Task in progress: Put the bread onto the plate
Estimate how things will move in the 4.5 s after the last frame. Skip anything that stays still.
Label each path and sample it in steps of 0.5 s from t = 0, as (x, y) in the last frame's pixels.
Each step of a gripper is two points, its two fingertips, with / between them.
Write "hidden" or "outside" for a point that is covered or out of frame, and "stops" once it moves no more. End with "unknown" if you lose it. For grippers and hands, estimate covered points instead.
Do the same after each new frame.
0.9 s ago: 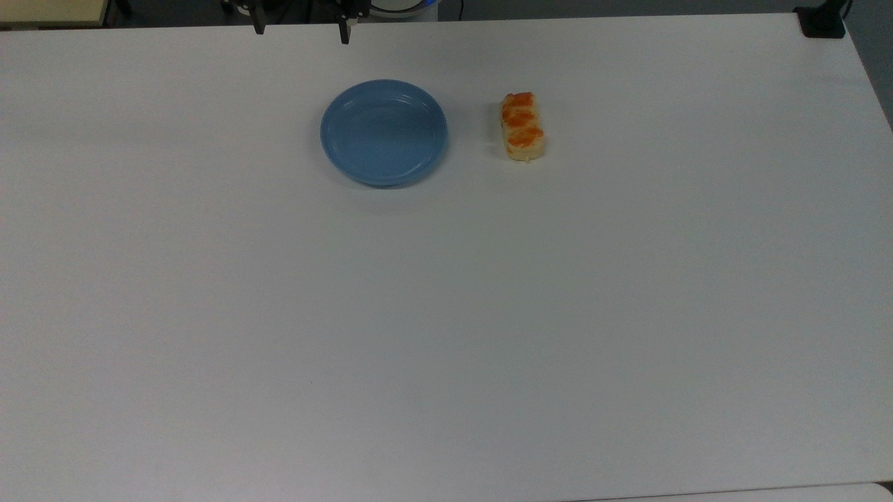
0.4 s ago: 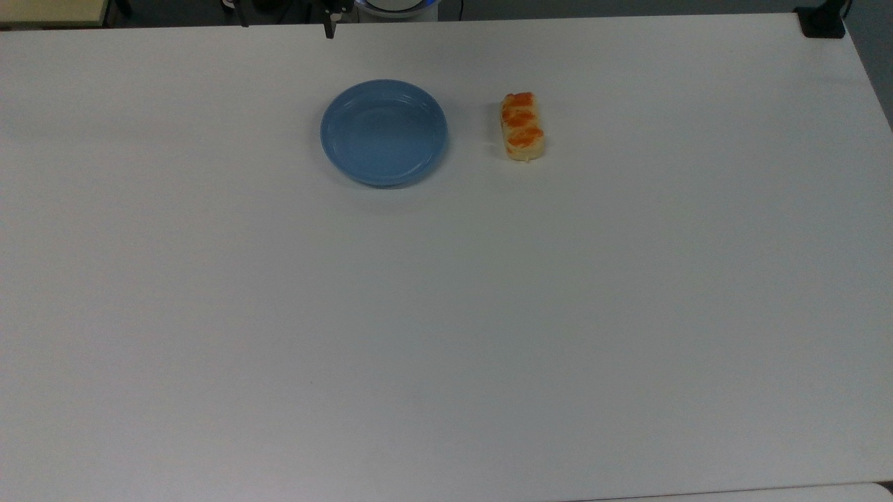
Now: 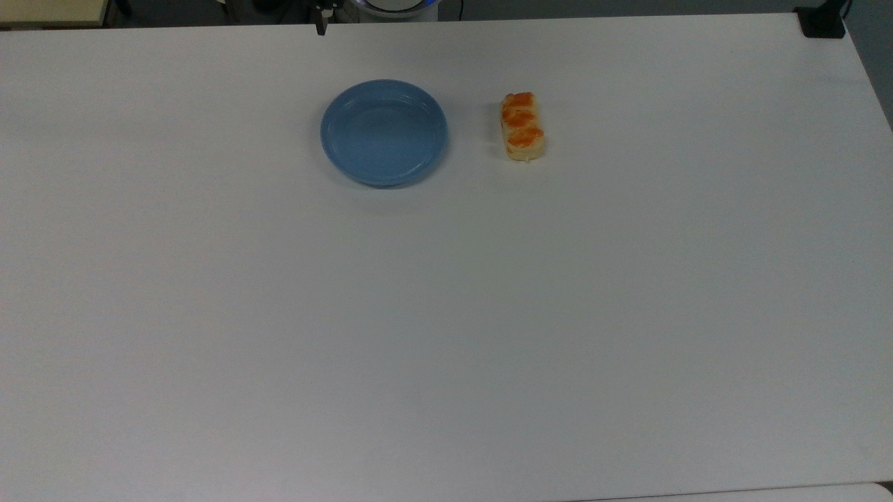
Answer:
golden bread roll: (522, 127) (522, 127) (522, 127) (522, 127) (522, 127) (522, 127) (522, 128) (472, 110) (383, 135) (363, 144)
gripper: (240, 24)/(316, 34) (252, 31)/(328, 40) (288, 47)/(364, 51) (412, 54)/(485, 47) (507, 92)/(568, 83) (513, 111)/(565, 102) (527, 110)/(542, 107) (497, 81)/(505, 80) (375, 119)/(385, 118) (360, 131)/(384, 128)

